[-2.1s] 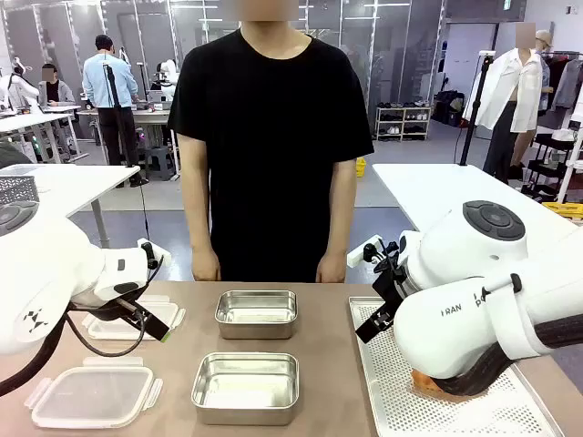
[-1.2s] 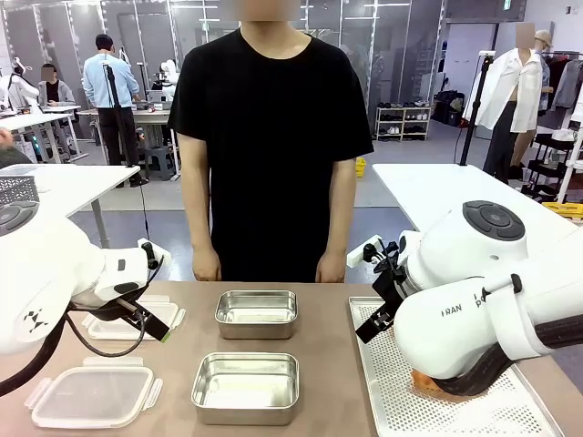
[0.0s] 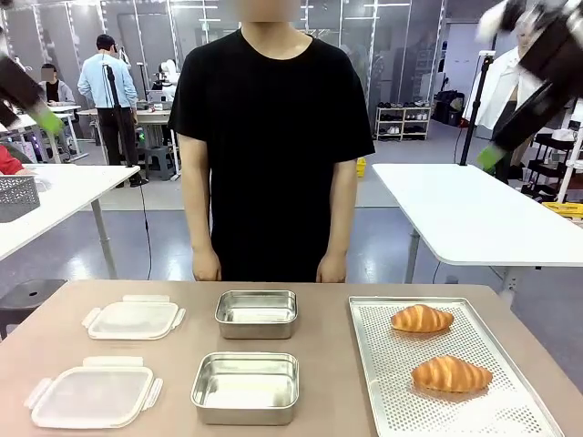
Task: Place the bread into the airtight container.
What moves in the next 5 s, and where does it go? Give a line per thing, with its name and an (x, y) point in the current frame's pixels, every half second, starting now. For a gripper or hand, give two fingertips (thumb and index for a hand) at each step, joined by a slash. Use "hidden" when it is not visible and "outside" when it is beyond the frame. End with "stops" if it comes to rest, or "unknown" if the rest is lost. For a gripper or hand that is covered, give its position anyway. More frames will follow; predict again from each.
robot's left gripper: (50, 120)/(12, 115) outside outside outside stops
robot's right gripper: (520, 127)/(491, 153) outside outside outside outside outside (530, 160)/(530, 198) (488, 246)/(506, 284) (465, 285)/(478, 323) (460, 310)/(470, 347) (460, 331)/(470, 368)

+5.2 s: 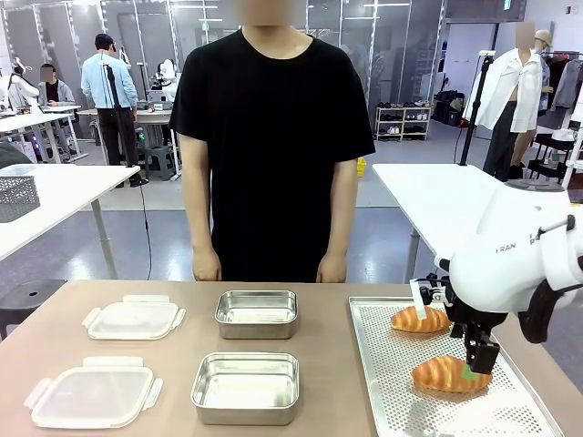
large croissant: (452, 374) (452, 374) (452, 374) (452, 375) (453, 369) (445, 325) (383, 324) (338, 327) (325, 333) (309, 335) (269, 349)
robot's right gripper: (457, 339)/(467, 376) (448, 349)/(456, 386) (446, 361)/(453, 397) (446, 370)/(450, 395) (447, 369)/(449, 384) (438, 329)/(440, 341) (381, 315)/(380, 329) (328, 334)/(326, 350) (323, 336)/(321, 351) (316, 334)/(313, 350) (266, 351)/(263, 366)

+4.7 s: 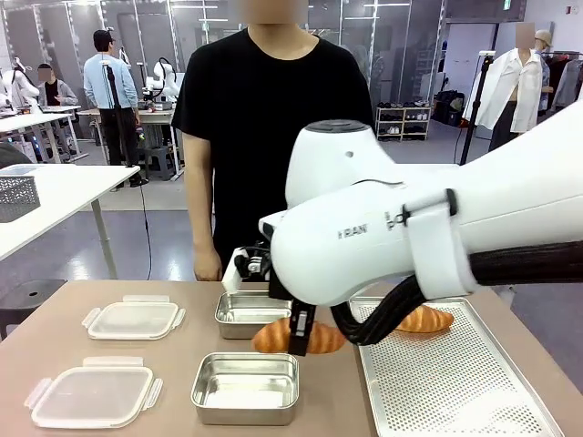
large croissant: (299, 337) (250, 357) (246, 371) (246, 376) (246, 385) (246, 394) stops
hand on the left: (220, 280)/(214, 287) (220, 280)/(213, 287) (220, 280)/(213, 287) (220, 280)/(214, 287) (220, 280)/(214, 287) (220, 280)/(214, 287) (220, 280)/(213, 287) (220, 280)/(214, 287) (225, 279)/(219, 286) (228, 279)/(220, 286) (182, 279)/(168, 289)
hand on the right: (320, 281)/(326, 290) (320, 281)/(326, 290) (320, 281)/(326, 290) (320, 281)/(326, 290) (320, 281)/(326, 290) (320, 281)/(326, 290) (320, 281)/(326, 290) (320, 281)/(326, 290) (324, 281)/(331, 290) (335, 281)/(343, 290) (341, 281)/(348, 290)
robot's right gripper: (295, 339)/(292, 355) (252, 358)/(248, 373) (243, 380)/(239, 394) (252, 364)/(241, 399) (250, 361)/(238, 397) (250, 359)/(238, 394) (250, 359)/(237, 395) (250, 358)/(238, 393) (291, 278)/(273, 307) (395, 224)/(372, 245) (490, 251)/(463, 268)

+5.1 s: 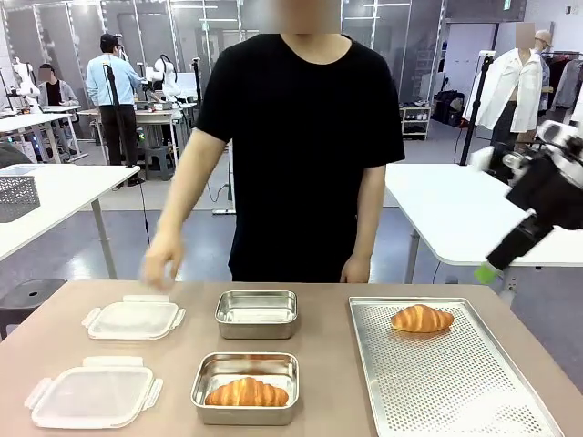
large translucent plastic lid: (94, 394) (95, 391) (175, 335) (250, 348) (248, 382) stops
hand on the left: (173, 279)/(158, 290) (142, 332)/(129, 345) (172, 315)/(154, 329) (224, 354)/(207, 370) (200, 388)/(187, 414) (206, 382)/(197, 417) (240, 350)/(233, 420) (231, 372)/(220, 424) (216, 365)/(207, 397) (187, 265)/(196, 276) (209, 275)/(202, 280)
hand on the right: (343, 281)/(349, 290) (333, 271)/(334, 282) (303, 286)/(304, 302) (292, 349)/(301, 360) (297, 390)/(317, 393) (288, 384)/(297, 399) (267, 350)/(235, 396) (266, 375)/(262, 416) (288, 366)/(303, 397) (366, 243)/(371, 259) (326, 242)/(329, 255)
robot's right gripper: (502, 258)/(477, 276) (494, 268)/(481, 292) (450, 264)/(442, 290) (390, 243)/(380, 264) (576, 233)/(555, 242) outside outside outside outside outside outside

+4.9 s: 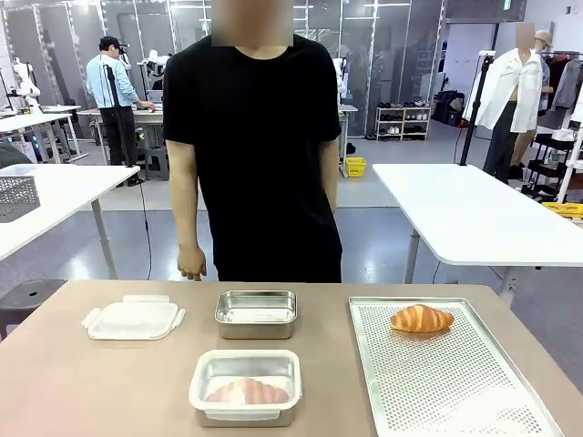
hand on the left: (205, 275)/(198, 280) (225, 273)/(220, 279) (246, 272)/(242, 278) (246, 270)/(242, 277) (232, 271)/(227, 278) (225, 273)/(220, 279) stops
hand on the right: (323, 239)/(326, 252) (337, 255)/(341, 266) (350, 272)/(355, 279) (356, 276)/(360, 282) (326, 277)/(332, 283) (316, 277)/(322, 283) stops
robot's right gripper: outside (523, 198)/(525, 233) (457, 244)/(470, 277) (435, 291)/(449, 320) (432, 292)/(444, 322) (428, 293)/(440, 322) (414, 297)/(424, 324) (416, 295)/(426, 319) (416, 307)/(425, 330) (417, 317)/(424, 335) (417, 316)/(421, 328)

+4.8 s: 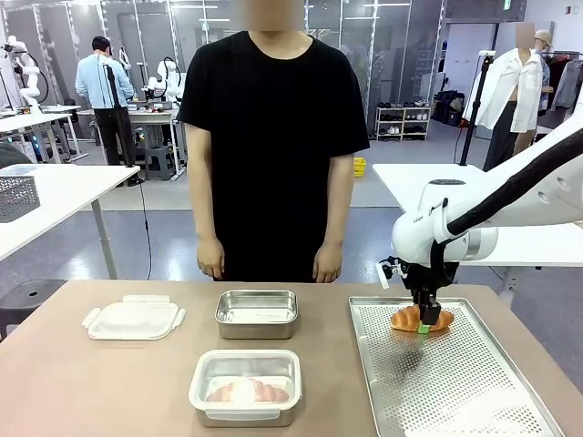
small croissant: (422, 319) (421, 296) (398, 277) (346, 274) (294, 280) (264, 294) (257, 298) (257, 305) (258, 315) (259, 320) (259, 320)
hand on the left: (223, 272)/(219, 279) (223, 273)/(219, 280) (221, 274)/(217, 280) (219, 275)/(215, 281) (215, 275)/(209, 281) (207, 276)/(201, 281) stops
hand on the right: (314, 277)/(319, 283) (313, 277)/(318, 283) (312, 276)/(316, 283) (310, 273)/(314, 281) (305, 274)/(310, 281) (299, 276)/(304, 283) stops
robot's right gripper: (418, 320)/(422, 331) (416, 299)/(419, 309) (392, 281)/(394, 291) (342, 276)/(341, 287) (294, 281)/(292, 292) (266, 297)/(263, 308) (259, 299)/(255, 312) (262, 296)/(256, 314) (265, 290)/(257, 312) stops

